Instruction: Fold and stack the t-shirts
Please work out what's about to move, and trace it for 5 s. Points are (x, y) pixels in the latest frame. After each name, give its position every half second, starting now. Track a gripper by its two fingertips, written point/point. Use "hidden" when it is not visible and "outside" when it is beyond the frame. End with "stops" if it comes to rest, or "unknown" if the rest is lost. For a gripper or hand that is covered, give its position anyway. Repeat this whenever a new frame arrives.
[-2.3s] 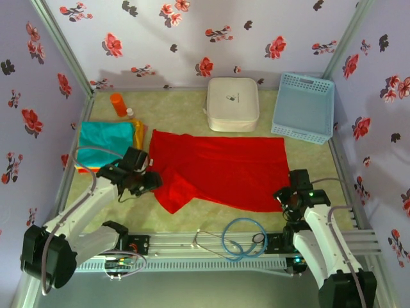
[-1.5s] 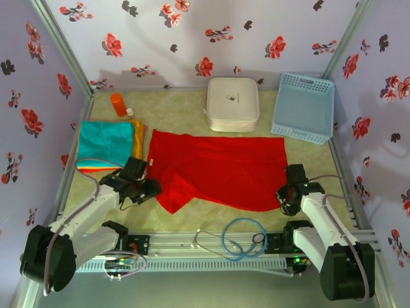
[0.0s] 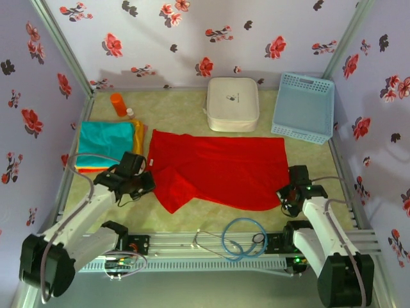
red t-shirt: (217, 170) (217, 168) (217, 166) (215, 163) stops
robot's left gripper: (137, 183)/(137, 183) (131, 186)/(131, 186) (132, 157)/(132, 157) (130, 146)/(130, 146) (133, 137)/(133, 137) (137, 133)/(137, 133) (143, 127)/(143, 127) (140, 141)/(149, 140) (149, 159)/(156, 158) (151, 157)/(159, 155) (156, 155)/(157, 155)
robot's right gripper: (283, 200)/(283, 200) (282, 196)/(282, 196) (281, 188)/(281, 188) (280, 173)/(280, 173) (278, 165)/(279, 166) (272, 152)/(285, 168) (273, 149)/(288, 166) (273, 160)/(288, 177) (273, 164)/(288, 181) stops

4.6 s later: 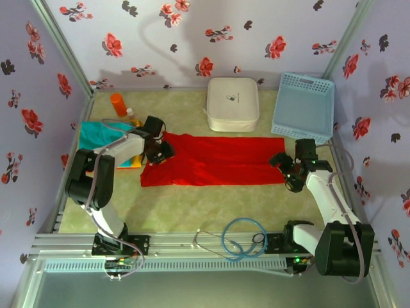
robot's left gripper: (152, 157)/(159, 155) (157, 153)/(157, 153) (166, 134)/(166, 134) (170, 131)/(179, 131) (135, 159)/(145, 158) (118, 185)/(131, 182) (124, 189)/(133, 186) (128, 184)/(130, 183) (125, 186)/(134, 182) (129, 183)/(134, 180) (127, 183)/(127, 183)
robot's right gripper: (273, 164)/(288, 181) (273, 164)/(288, 181) (274, 163)/(290, 180) (274, 165)/(291, 181) (286, 173)/(297, 184) (284, 174)/(292, 182) (285, 178)/(289, 182) (287, 179)/(287, 179) (287, 179)/(287, 179) (287, 179)/(287, 179) (293, 183)/(293, 183)

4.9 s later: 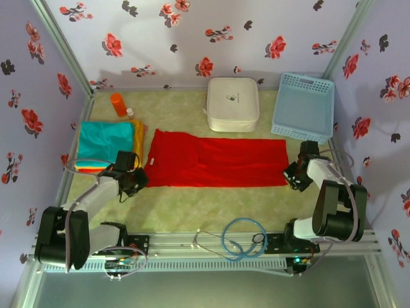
red t-shirt: (216, 162) (217, 166) (218, 167) (218, 168) (215, 166) (209, 160) (194, 157) (184, 161) (182, 162) (182, 160) (182, 159)
robot's left gripper: (128, 183)/(128, 183) (126, 185)/(126, 185) (119, 181)/(132, 177) (142, 170)/(153, 168) (155, 163)/(165, 162) (160, 144)/(169, 144) (158, 126)/(166, 127) (152, 125)/(162, 126) (143, 144)/(154, 145) (150, 142)/(159, 143) (157, 130)/(166, 130)
robot's right gripper: (290, 181)/(290, 181) (296, 188)/(296, 188) (289, 181)/(299, 194) (283, 161)/(295, 171) (269, 165)/(281, 171) (257, 172)/(267, 175) (215, 186)/(225, 189) (186, 190)/(201, 193) (206, 178)/(216, 179) (208, 189)/(215, 188) (191, 203)/(200, 204)

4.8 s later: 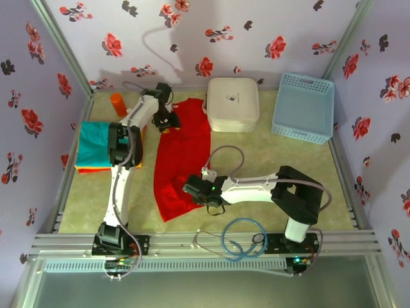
red t-shirt: (182, 158) (182, 159) (182, 160) (182, 160) (182, 160) (182, 160) (182, 161) (183, 163) (185, 168) (187, 166) (185, 153)
robot's left gripper: (156, 130)/(165, 130) (150, 137)/(161, 138) (136, 177)/(149, 176) (138, 198)/(150, 196) (136, 209)/(146, 206) (137, 212)/(147, 209) (140, 210)/(147, 208) (149, 210)/(149, 210) (153, 212)/(153, 212) (156, 199)/(156, 199) (143, 179)/(143, 179)
robot's right gripper: (197, 196)/(205, 196) (194, 200)/(212, 201) (204, 199)/(223, 200) (205, 203)/(215, 204) (206, 203)/(215, 205) (200, 208)/(209, 210) (199, 211)/(206, 212) (210, 214)/(210, 214) (216, 218)/(216, 218) (224, 207)/(224, 207) (221, 179)/(221, 179)

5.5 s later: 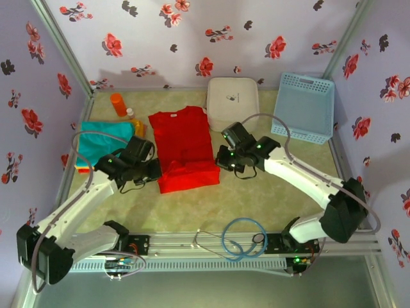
robot's left gripper: (142, 168)/(142, 168) (143, 161)/(143, 161) (144, 157)/(144, 157) (132, 142)/(145, 141) (132, 172)/(144, 170) (134, 184)/(145, 181) (141, 166)/(149, 164) (148, 164)/(155, 163) (146, 134)/(153, 133) (138, 183)/(149, 181) (143, 190)/(154, 186)
robot's right gripper: (219, 162)/(219, 162) (217, 155)/(217, 155) (213, 149)/(213, 149) (205, 137)/(219, 142) (205, 152)/(219, 157) (212, 166)/(220, 168) (203, 152)/(211, 154) (197, 157)/(206, 160) (200, 137)/(208, 140) (218, 169)/(228, 173) (213, 175)/(222, 178)

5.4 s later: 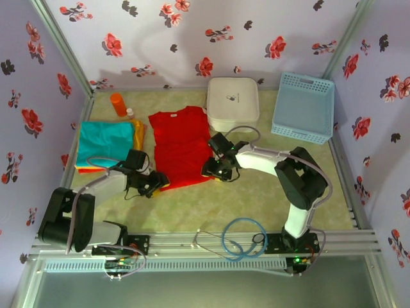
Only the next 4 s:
red t-shirt: (184, 148) (184, 148) (184, 148) (188, 158) (193, 167) (197, 174) (198, 170) stops
robot's left gripper: (147, 189)/(156, 185) (149, 189)/(153, 187) (154, 184)/(154, 184) (149, 189)/(149, 189) (153, 201)/(153, 201) (155, 187)/(155, 187) (154, 176)/(154, 176) (154, 170)/(154, 170) (154, 164)/(154, 164)
robot's right gripper: (205, 174)/(214, 177) (208, 174)/(216, 176) (212, 176)/(212, 176) (218, 184)/(218, 184) (225, 199)/(225, 199) (231, 186)/(231, 186) (231, 172)/(231, 172) (228, 159)/(228, 159) (225, 152)/(225, 152)

